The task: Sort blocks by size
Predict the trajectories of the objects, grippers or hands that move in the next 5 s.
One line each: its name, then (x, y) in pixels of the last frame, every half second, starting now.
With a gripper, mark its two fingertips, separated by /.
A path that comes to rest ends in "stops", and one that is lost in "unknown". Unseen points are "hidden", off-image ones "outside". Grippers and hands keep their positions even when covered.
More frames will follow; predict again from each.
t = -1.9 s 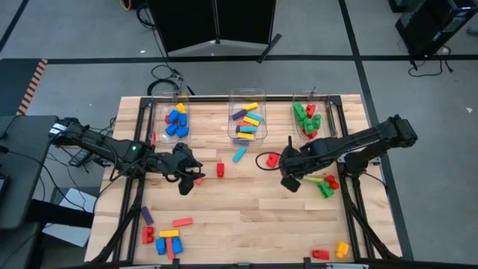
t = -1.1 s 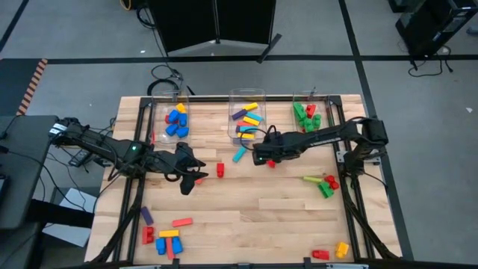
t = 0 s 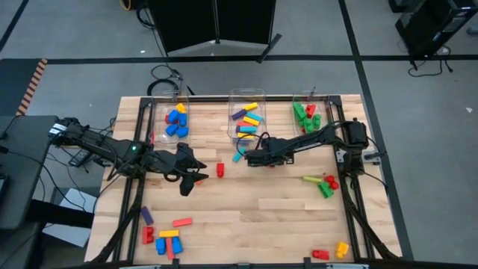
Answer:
large red studded block: (273, 160) (276, 160) (289, 146) (309, 120) (307, 129) (305, 135) stops
robot's left gripper: (207, 167)/(209, 176) (207, 164)/(209, 173) (209, 159)/(212, 169) (210, 154)/(214, 163) stops
robot's right gripper: (266, 163)/(274, 163) (265, 164)/(273, 162) (278, 143)/(286, 141) (302, 116)/(310, 115) (299, 134)/(307, 133) (298, 136)/(307, 134) (298, 127)/(307, 126) (304, 134)/(313, 134) (280, 155)/(287, 153) (288, 206)/(296, 202) (303, 243)/(310, 238)

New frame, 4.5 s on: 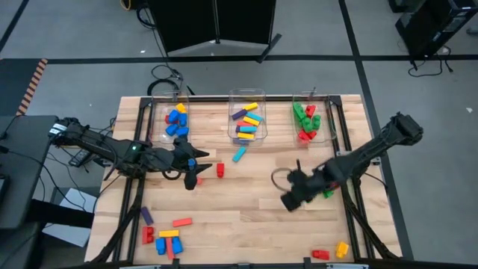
long red studded block: (320, 255) (320, 255) (320, 255) (320, 255) (320, 255) hidden (320, 255) (320, 255) hidden (302, 220) (281, 198)
robot's right gripper: (288, 206)/(296, 202) (303, 243)/(310, 238) (296, 243)/(303, 237) (300, 238)/(313, 228) (304, 239)/(318, 227) (317, 254)/(326, 238) (318, 261)/(319, 240) (324, 265)/(324, 244) (320, 257)/(322, 242) (314, 239)/(316, 232) (283, 204)/(287, 198)

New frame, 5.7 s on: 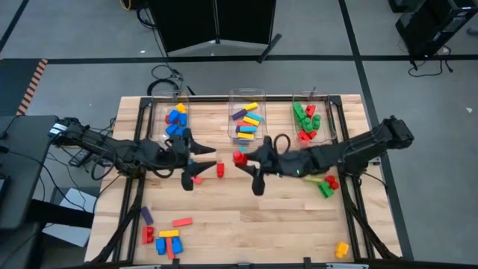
long red studded block: (240, 158) (236, 154) (232, 151) (232, 151) (232, 149) (232, 148) (232, 146) (232, 143) (218, 122) hidden hidden
robot's left gripper: (216, 150)/(217, 162) (219, 147)/(220, 159) (229, 146)/(231, 158) (235, 145)/(237, 157) (236, 146)/(237, 153) (235, 144)/(237, 153) (235, 143)/(237, 152) (234, 141)/(237, 149) (221, 119)/(225, 124) (183, 116)/(189, 117) (174, 124)/(180, 126)
robot's right gripper: (236, 164)/(238, 157) (230, 158)/(229, 150) (230, 160)/(230, 152) (231, 162)/(230, 154) (231, 160)/(230, 152) (230, 159)/(230, 149) (231, 158)/(230, 148) (231, 154)/(231, 141) (250, 157)/(251, 143) (255, 160)/(256, 145) (251, 152)/(255, 138)

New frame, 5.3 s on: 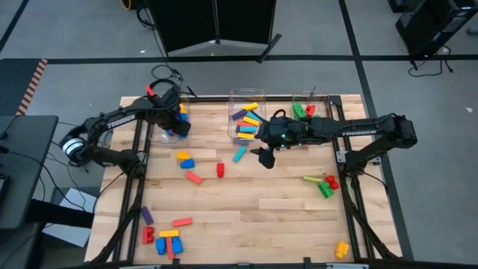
robot's left gripper: (175, 128)/(180, 130) (173, 127)/(181, 131) (172, 121)/(182, 125) (167, 129)/(177, 132) (174, 161)/(184, 164) (174, 186)/(179, 195) (187, 201)/(192, 212) (187, 204)/(191, 218) (187, 213)/(188, 227) (185, 218)/(187, 228) (188, 221)/(189, 226)

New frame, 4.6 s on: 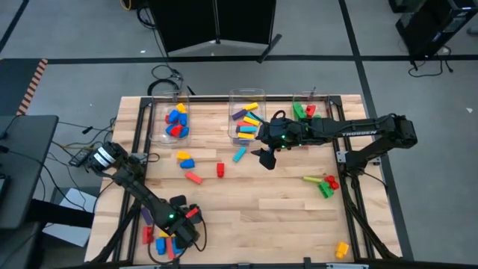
flat coral-red bar: hidden hidden hidden hidden (235, 101) (239, 110) (243, 119) (243, 119) (243, 119) (243, 119) hidden
robot's left gripper: (185, 220)/(187, 228) (190, 221)/(191, 225) (207, 210)/(209, 215) (223, 161)/(227, 165) (238, 100)/(242, 104) (245, 107)/(248, 111) (245, 113)/(248, 117) (244, 113)/(248, 117) (248, 104)/(253, 109) (239, 111)/(244, 118) (240, 130)/(245, 138)
robot's right gripper: (251, 153)/(256, 139) (254, 157)/(258, 143) (274, 163)/(278, 151) (292, 169)/(296, 158) (295, 166)/(302, 154) (294, 159)/(302, 150) (293, 157)/(302, 150) (292, 157)/(301, 149) (288, 156)/(297, 149) stops

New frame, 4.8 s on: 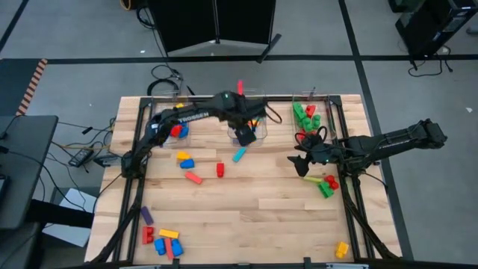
robot's left gripper: (237, 121)/(241, 129) (244, 143)/(249, 151) (231, 160)/(238, 167) (213, 161)/(221, 165) (212, 160)/(223, 165) (216, 159)/(231, 166) (213, 166)/(227, 170) (212, 166)/(226, 168) (215, 167)/(222, 168) (222, 161)/(228, 163) (188, 115)/(194, 117)

